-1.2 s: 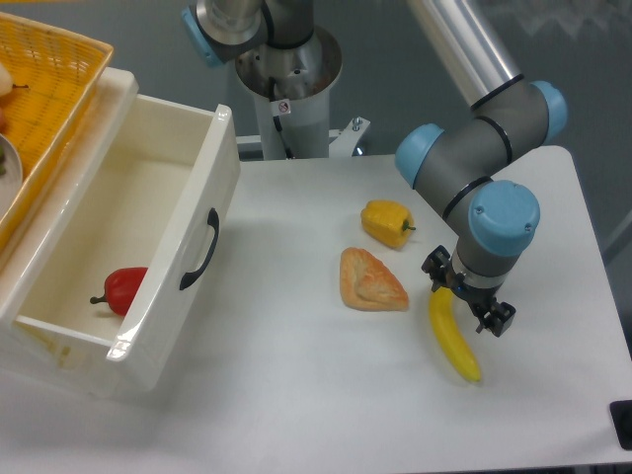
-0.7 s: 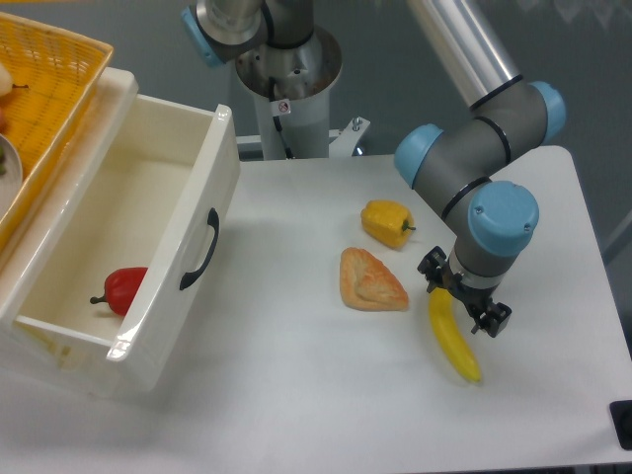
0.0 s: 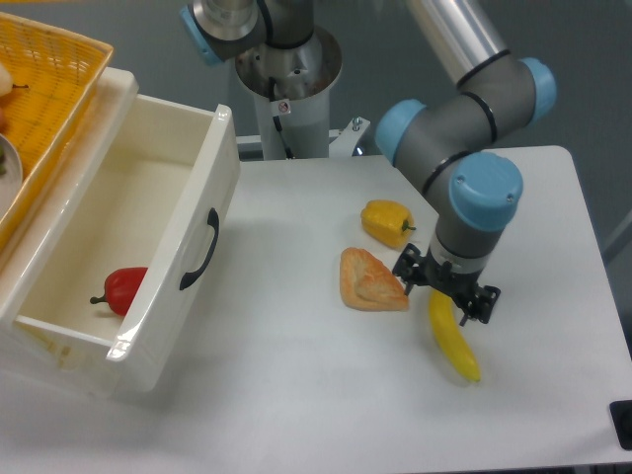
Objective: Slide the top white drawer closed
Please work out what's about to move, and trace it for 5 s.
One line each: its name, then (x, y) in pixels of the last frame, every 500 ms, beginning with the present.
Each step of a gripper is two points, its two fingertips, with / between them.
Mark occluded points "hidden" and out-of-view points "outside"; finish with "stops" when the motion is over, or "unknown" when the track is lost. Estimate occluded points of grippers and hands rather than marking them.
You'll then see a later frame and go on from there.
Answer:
top white drawer: (133, 235) (133, 235) (133, 235) (133, 235) (133, 235) (133, 235) (133, 235) (130, 232) (122, 229) (114, 226) (105, 225)
red bell pepper: (125, 290) (125, 290) (125, 290) (125, 290) (125, 290) (125, 290) (125, 290) (123, 288) (116, 285) (107, 283) (98, 281)
gripper: (464, 318)/(413, 290) (402, 290)/(355, 269) (326, 274)/(313, 266) (289, 281)/(289, 281) (252, 273)/(252, 273) (226, 266)/(226, 266) (218, 260)/(218, 260) (213, 256)/(213, 256) (203, 247)/(203, 247) (197, 246)/(197, 246) (185, 245)/(185, 245)

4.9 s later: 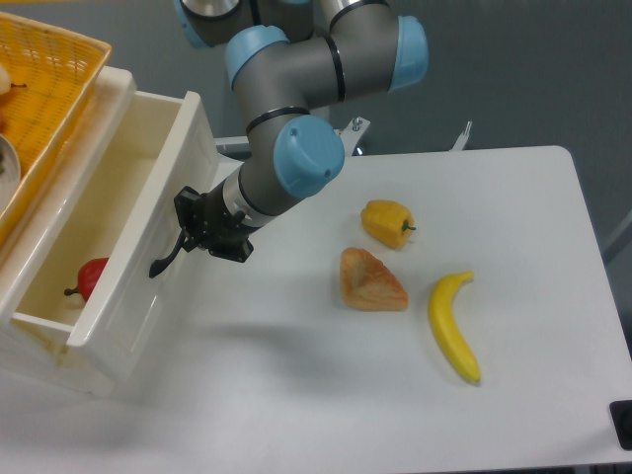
top white drawer: (106, 225) (96, 223) (92, 223) (85, 223) (72, 220) (60, 217) (50, 215) (43, 213) stops
red bell pepper: (99, 281) (90, 280) (85, 279) (77, 278) (64, 275) (52, 272) hidden hidden hidden hidden hidden
gripper: (186, 245)/(186, 245) (179, 244)/(179, 244) (175, 245)/(175, 245) (169, 243)/(169, 243) (154, 239)/(154, 239) (143, 237)/(143, 237) (131, 233)/(131, 233) (125, 232)/(125, 232) (144, 248)/(127, 232) (252, 300)/(205, 266) (399, 314)/(345, 290)

